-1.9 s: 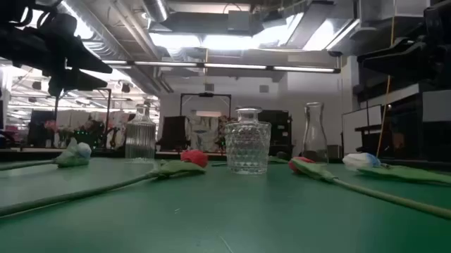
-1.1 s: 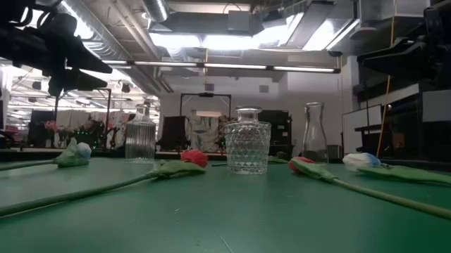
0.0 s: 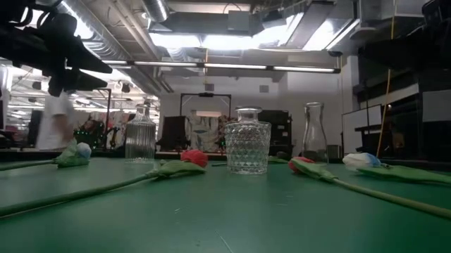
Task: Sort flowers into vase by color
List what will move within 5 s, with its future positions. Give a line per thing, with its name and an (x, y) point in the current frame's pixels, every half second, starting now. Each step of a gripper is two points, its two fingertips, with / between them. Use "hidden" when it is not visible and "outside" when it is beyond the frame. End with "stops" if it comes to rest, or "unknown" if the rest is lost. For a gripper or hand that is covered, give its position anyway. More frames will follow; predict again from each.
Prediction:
robot's left gripper: (107, 84)/(111, 72) (107, 84)/(112, 70) (106, 87)/(111, 72) (107, 83)/(113, 66) (108, 81)/(113, 64) (103, 93)/(110, 78) (102, 95)/(109, 80) (101, 96)/(108, 82) (98, 101)/(105, 89) (98, 102)/(105, 90) (96, 104)/(103, 92)
robot's right gripper: (363, 52)/(356, 56) (365, 24)/(360, 38) (359, 52)/(363, 61) outside outside outside (382, 39)/(391, 62) (321, 61)/(340, 89) (300, 123)/(327, 132) (315, 178)/(346, 177) (328, 181)/(340, 180)

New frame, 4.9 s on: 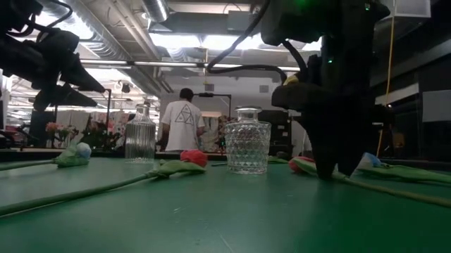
red tulip: (357, 184) (346, 169) (346, 136) (344, 72) (343, 44) (319, 28) (305, 22) (310, 21) (320, 27) (315, 31) (313, 36)
robot's left gripper: (96, 104)/(103, 92) (96, 104)/(103, 92) (96, 105)/(103, 93) (95, 106)/(102, 95) (95, 106)/(102, 95) (95, 106)/(102, 95) (95, 107)/(102, 94) (116, 40)/(113, 16) (124, 50)/(124, 28) (122, 62)/(125, 44) (121, 66)/(124, 48)
robot's right gripper: (326, 181)/(344, 180) (331, 180)/(334, 180) (320, 130)/(322, 130) (316, 39)/(317, 39) outside outside outside outside outside outside outside

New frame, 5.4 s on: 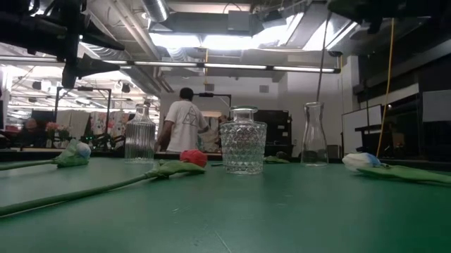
red tulip: (324, 44) (319, 57) (313, 71) (307, 82) (302, 90) stops
red tulip: (120, 184) (120, 184) (120, 184) (120, 184) (120, 184) (120, 184) (120, 184) (120, 184) (120, 184) (121, 180) (128, 148)
robot's left gripper: (120, 67)/(124, 49) (120, 69)/(124, 51) (119, 70)/(124, 52) (119, 70)/(124, 52) (119, 72)/(124, 54) (117, 70)/(116, 45) (137, 65)/(143, 38) (153, 125)/(175, 106) (165, 156)/(190, 146) (171, 169)/(184, 165) (184, 143)/(185, 143)
robot's right gripper: (327, 8)/(327, 8) (320, 31)/(321, 31) (306, 54)/(307, 55) (304, 56)/(310, 60) (319, 17)/(323, 27) outside/(317, 10) outside/(315, 11) (319, 12)/(314, 24) (319, 12)/(314, 25) stops

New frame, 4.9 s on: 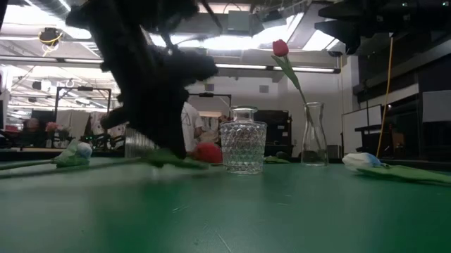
red tulip: (128, 162) (128, 92) hidden hidden hidden (212, 28) (215, 28) stops
robot's left gripper: (182, 155)/(184, 154) (186, 87)/(186, 87) (210, 5)/(210, 5) outside outside outside outside stops
robot's right gripper: (317, 15)/(314, 27) (317, 15)/(314, 27) outside outside outside outside outside outside outside outside outside

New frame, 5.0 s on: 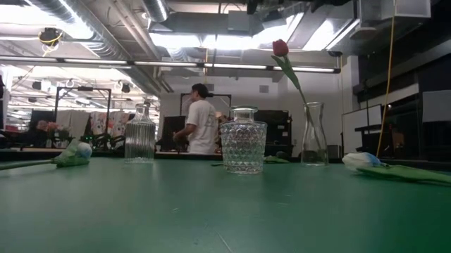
red tulip: (217, 30) (219, 33) (233, 29) (268, 21) (302, 26) (315, 38) (318, 48) (318, 60) (308, 76) (302, 83) (302, 83)
robot's left gripper: outside outside outside outside outside outside outside outside outside (177, 45)/(185, 36) (94, 85)/(112, 84)
robot's right gripper: outside outside outside outside outside (307, 13)/(307, 13) (308, 28)/(308, 29) (309, 53)/(310, 54) (303, 69)/(306, 71) (299, 56)/(305, 63) (298, 51)/(304, 58)

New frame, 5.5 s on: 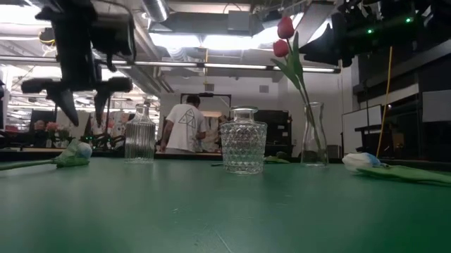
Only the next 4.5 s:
blue and white tulip: (55, 160) (55, 160) (58, 161) (66, 161) (78, 162) stops
robot's left gripper: (79, 126)/(99, 125) (72, 148)/(92, 146) (76, 162)/(89, 160) (89, 157)/(90, 157) (112, 127)/(113, 126) (142, 64)/(142, 64) (163, 4)/(163, 3) outside outside outside
robot's right gripper: (298, 51)/(304, 58) (298, 51)/(303, 58) (298, 51)/(303, 58) (298, 51)/(303, 58) (298, 50)/(303, 57) (298, 43)/(302, 51) (301, 5)/(302, 18) outside outside outside

